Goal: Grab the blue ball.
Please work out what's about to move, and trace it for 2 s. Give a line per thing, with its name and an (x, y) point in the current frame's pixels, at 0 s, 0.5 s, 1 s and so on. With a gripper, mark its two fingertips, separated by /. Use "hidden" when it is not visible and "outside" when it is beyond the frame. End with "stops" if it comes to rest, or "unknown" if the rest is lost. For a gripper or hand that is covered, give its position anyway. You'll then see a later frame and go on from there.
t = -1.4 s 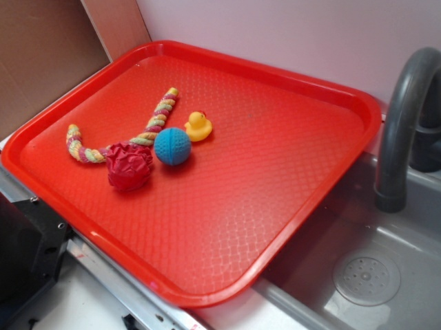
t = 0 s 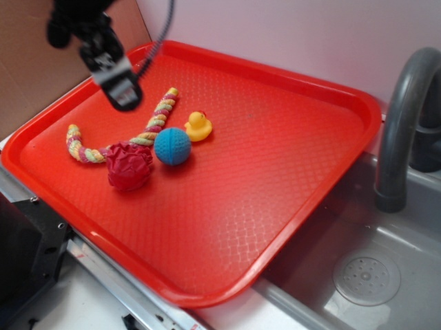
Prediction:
blue rubber ball: (172, 146) (172, 146) (176, 148) (178, 148) (165, 126)
robot's right gripper: (125, 63)/(139, 95) (151, 106)/(167, 139) (164, 133)/(179, 166) (185, 144)/(193, 175) (173, 135)/(183, 156)

